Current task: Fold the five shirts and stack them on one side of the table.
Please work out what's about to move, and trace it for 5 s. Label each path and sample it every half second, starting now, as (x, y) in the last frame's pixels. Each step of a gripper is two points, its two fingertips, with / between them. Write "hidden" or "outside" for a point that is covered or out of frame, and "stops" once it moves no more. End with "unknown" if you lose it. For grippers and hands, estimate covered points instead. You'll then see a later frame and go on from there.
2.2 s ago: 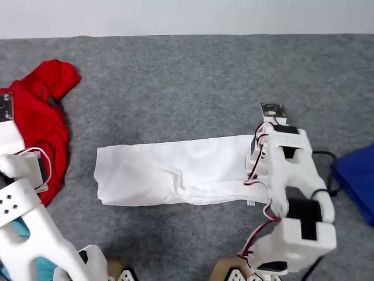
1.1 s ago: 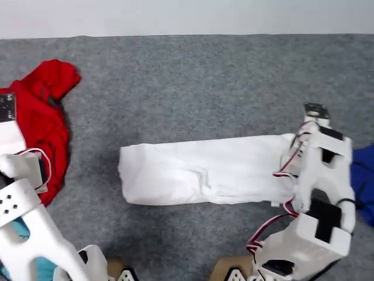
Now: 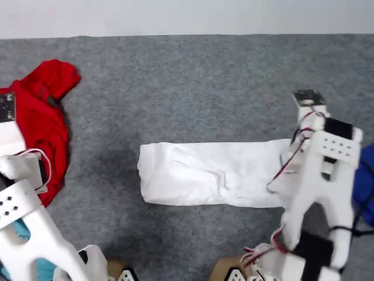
white shirt: (226, 174) (206, 173) (195, 173) (191, 173) (189, 172) (187, 172) stops
right gripper: (292, 164)/(297, 164) (247, 163)/(252, 162) (206, 166)/(212, 164) (186, 168)/(191, 165) (176, 173)/(181, 169) (163, 176)/(170, 170) (155, 177)/(167, 165) (165, 153)/(178, 143) (161, 171)/(175, 159) (158, 189)/(173, 175) (166, 194)/(183, 177)

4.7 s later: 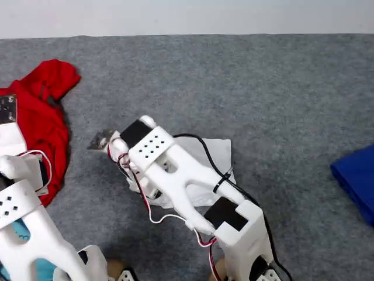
left gripper: (29, 183)/(36, 181) (29, 183)/(36, 181) (29, 183)/(36, 181) (29, 183)/(36, 181) (34, 181)/(41, 179) (60, 172)/(67, 172) (99, 149)/(106, 152) (126, 142)/(132, 146) (131, 146)/(137, 150) (127, 147)/(134, 151) (123, 148)/(129, 151)
right gripper: (157, 197)/(172, 181) (172, 193)/(191, 175) (148, 194)/(164, 177) (155, 172)/(169, 158) (165, 151)/(178, 139) (191, 131)/(205, 121) (223, 155)/(237, 146) (230, 187)/(241, 179) (227, 184)/(238, 177) (228, 165)/(239, 159) (227, 150)/(236, 146)

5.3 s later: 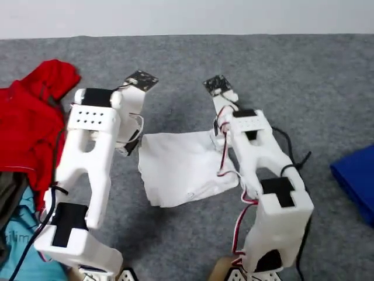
white shirt: (186, 167) (186, 167) (186, 167) (186, 167) (186, 167) (187, 169) (187, 171) (187, 171) (184, 171) (182, 171) (179, 171)
left gripper: (119, 148)/(126, 151) (107, 144)/(114, 147) (85, 142)/(92, 144) (64, 143)/(71, 144) (60, 144)/(67, 145) (60, 144)/(67, 145) (60, 144)/(67, 145) (100, 148)/(107, 150) (112, 160)/(118, 163) (124, 172)/(130, 175) (136, 184)/(141, 187)
right gripper: (224, 144)/(231, 141) (227, 149)/(239, 144) (231, 164)/(247, 157) (226, 191)/(242, 183) (221, 190)/(234, 181) (217, 184)/(229, 176) (211, 187)/(222, 180) (263, 163)/(278, 161) (295, 180)/(307, 182) (326, 197)/(336, 203) (358, 214)/(365, 224)

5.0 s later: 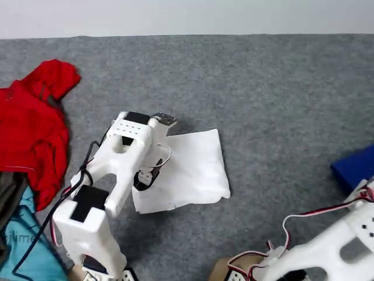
left gripper: (136, 184)/(141, 187) (137, 161)/(143, 163) (137, 165)/(143, 167) (137, 168)/(143, 170) (139, 184)/(145, 186) (141, 200)/(147, 203) (137, 189)/(142, 191) (140, 158)/(146, 161) (145, 156)/(151, 159) (143, 151)/(149, 153) (141, 146)/(147, 149)
right gripper: (358, 214)/(365, 224) (358, 214)/(365, 224) (358, 214)/(365, 224) (352, 209)/(359, 219) (343, 202)/(350, 211) (334, 194)/(341, 203) (334, 194)/(341, 203) (333, 195)/(340, 203) (329, 198)/(337, 206) stops

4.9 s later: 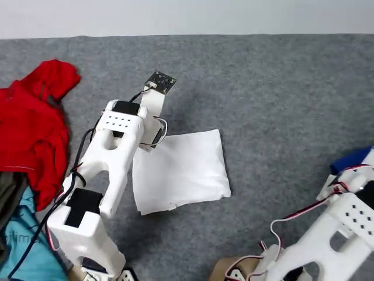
white shirt: (179, 170) (179, 170) (179, 170) (179, 170) (179, 170) (181, 169) (186, 163) stops
left gripper: (142, 147)/(148, 149) (138, 144)/(144, 146) (134, 145)/(140, 147) (99, 152)/(105, 153) (64, 159)/(71, 158) (37, 168)/(44, 167) (43, 186)/(50, 186) (44, 189)/(51, 189) (47, 190)/(54, 190) (48, 191)/(55, 191) (50, 192)/(57, 192)
right gripper: (330, 197)/(338, 205) (330, 197)/(338, 205) (330, 197)/(338, 205) (293, 182)/(301, 186) (256, 167)/(265, 168) (226, 152)/(235, 150) (224, 136)/(232, 133) (221, 138)/(236, 132) (224, 154)/(246, 146) (222, 169)/(246, 158) (213, 180)/(235, 169)

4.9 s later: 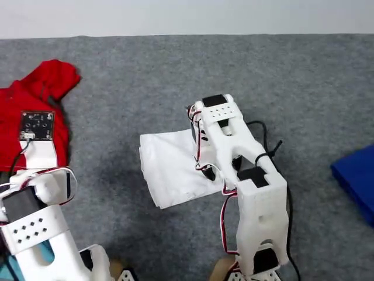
white shirt: (188, 164) (189, 163) (202, 151) (204, 134) stops
right gripper: (212, 180)/(237, 167) (215, 181)/(227, 174) (239, 153)/(245, 147) (240, 124)/(246, 117) (242, 111)/(254, 104) (248, 106)/(267, 102) (233, 136)/(258, 135) (225, 151)/(252, 148) (227, 147)/(259, 151) (220, 140)/(249, 144) (216, 141)/(239, 143)

